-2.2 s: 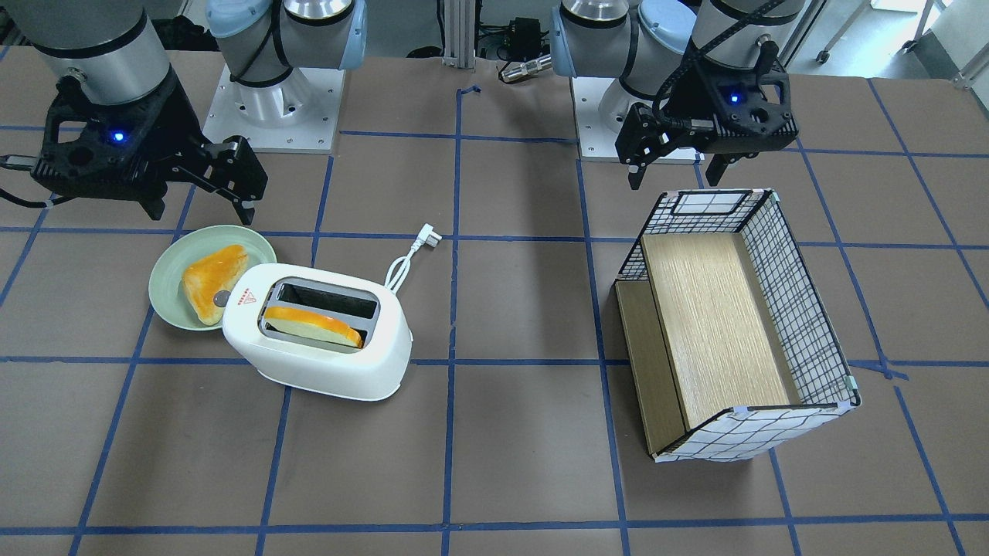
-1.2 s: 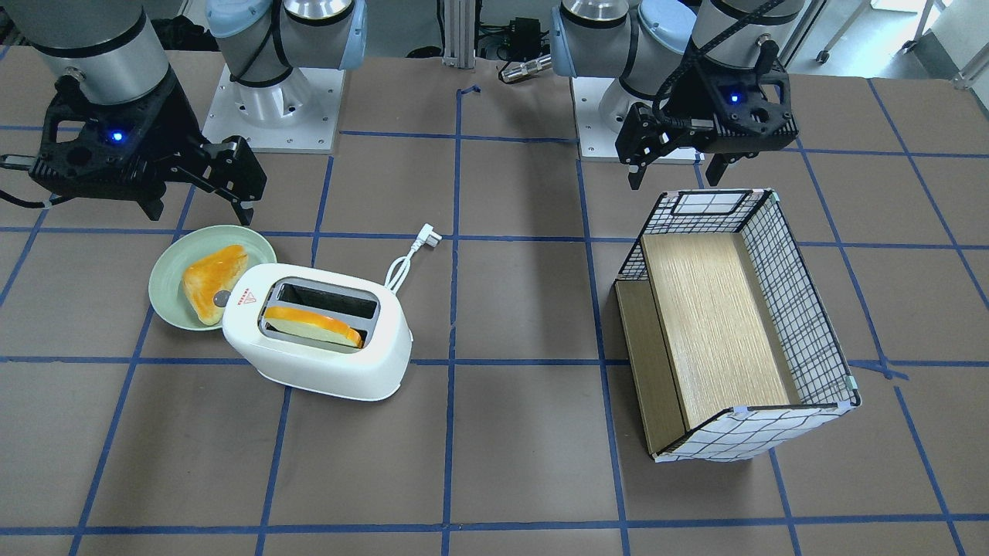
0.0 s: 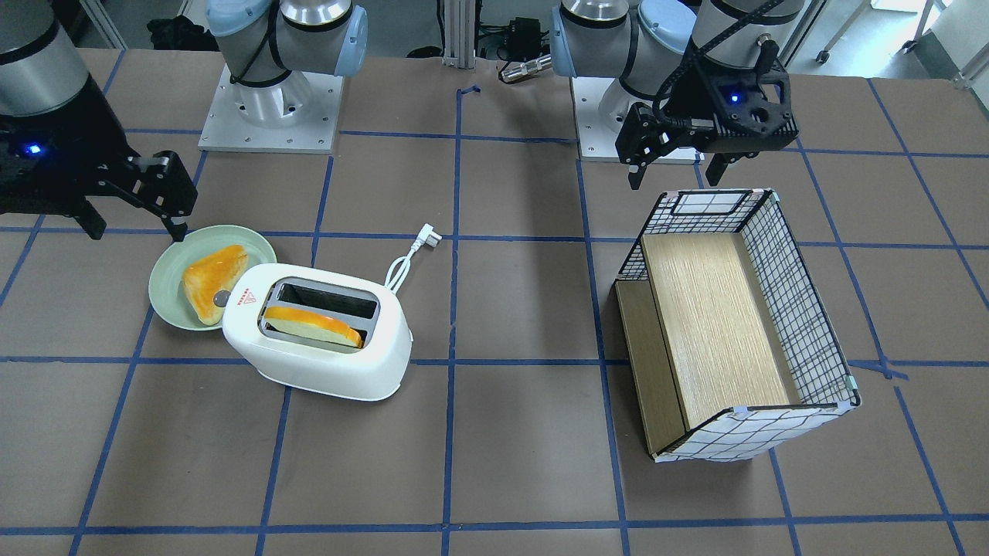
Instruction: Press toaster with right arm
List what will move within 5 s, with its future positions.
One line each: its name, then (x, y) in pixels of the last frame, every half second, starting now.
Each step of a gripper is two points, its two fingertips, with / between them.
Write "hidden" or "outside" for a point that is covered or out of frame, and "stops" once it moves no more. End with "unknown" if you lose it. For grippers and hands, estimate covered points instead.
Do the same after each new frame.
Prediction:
robot's right gripper: (193, 234)/(112, 231) (144, 257)/(117, 258) (146, 275)/(139, 276) (197, 273)/(193, 273) (206, 273)/(204, 274) (192, 287)/(191, 287) (207, 289)/(206, 289) (218, 291)/(218, 291) (222, 298)/(221, 298) (226, 300)/(225, 300) (230, 303)/(230, 303)

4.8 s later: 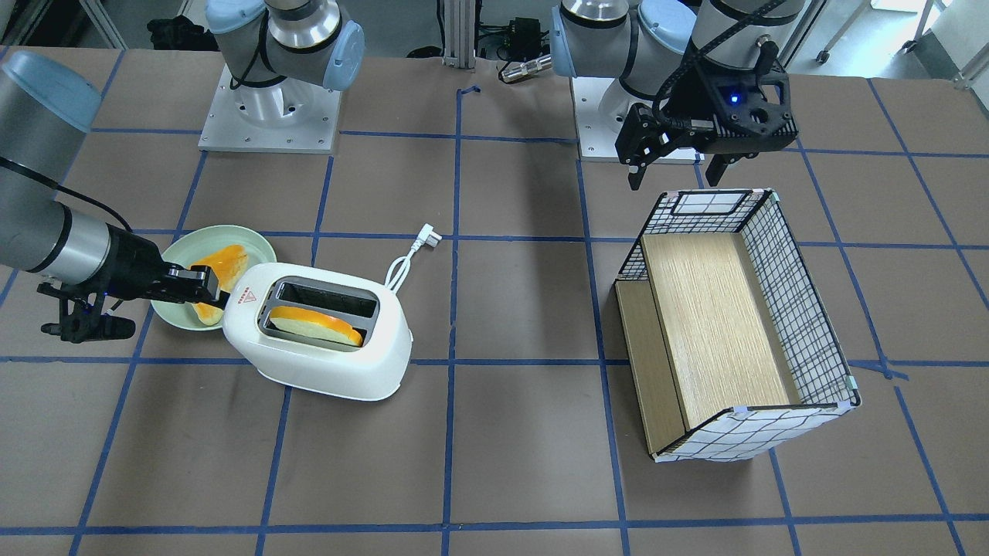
robot's right gripper: (228, 302)/(228, 302) (231, 305)/(231, 305) (235, 307)/(235, 307) (239, 308)/(239, 308) (211, 305)/(209, 305) (166, 284)/(133, 283) (90, 241)/(13, 229) (151, 233)/(73, 212) (211, 242)/(130, 228) (244, 242)/(162, 235) (240, 243)/(158, 234)

